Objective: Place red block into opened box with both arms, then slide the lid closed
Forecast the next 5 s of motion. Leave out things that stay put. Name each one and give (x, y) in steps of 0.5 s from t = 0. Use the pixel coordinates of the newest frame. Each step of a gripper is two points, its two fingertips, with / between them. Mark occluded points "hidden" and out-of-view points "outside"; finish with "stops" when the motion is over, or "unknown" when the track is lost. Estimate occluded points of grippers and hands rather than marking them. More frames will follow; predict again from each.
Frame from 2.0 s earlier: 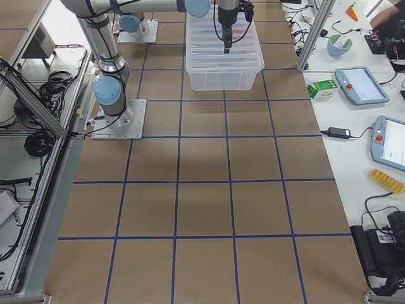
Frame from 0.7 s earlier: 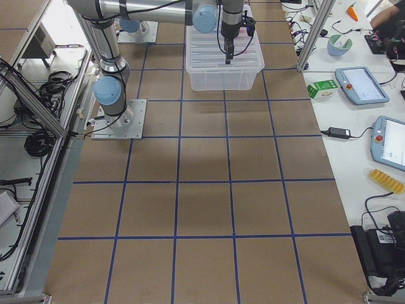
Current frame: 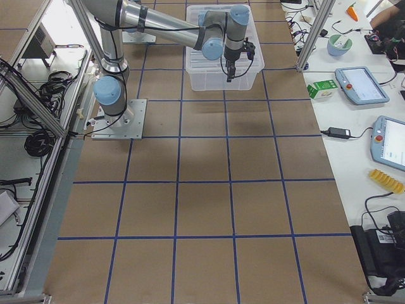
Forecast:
clear plastic box lid: (223, 37) (224, 39) (225, 49) (226, 57) (226, 59) (226, 62) stops
black robot gripper: (229, 82)/(229, 79) (231, 86)/(231, 82) (233, 98)/(233, 94) (234, 100)/(234, 97) (236, 88)/(236, 84) (238, 75)/(238, 72) (234, 64)/(234, 61) (224, 54)/(224, 51) (218, 46)/(218, 44) stops

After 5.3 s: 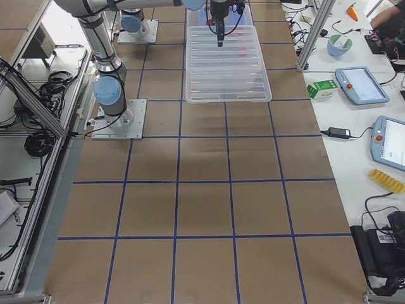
clear plastic box lid: (227, 63) (227, 63) (227, 63) (227, 63) (227, 63) (227, 63) (227, 63) (226, 59) (225, 50) (224, 41) (224, 37)
black robot gripper: (220, 47)/(220, 44) (220, 48)/(220, 45) (221, 49)/(221, 46) (219, 69)/(219, 66) (218, 89)/(218, 85) (216, 103)/(217, 99) (216, 114)/(216, 111) (216, 116)/(216, 112) (217, 103)/(218, 99) (219, 91)/(220, 87) (221, 72)/(221, 68)

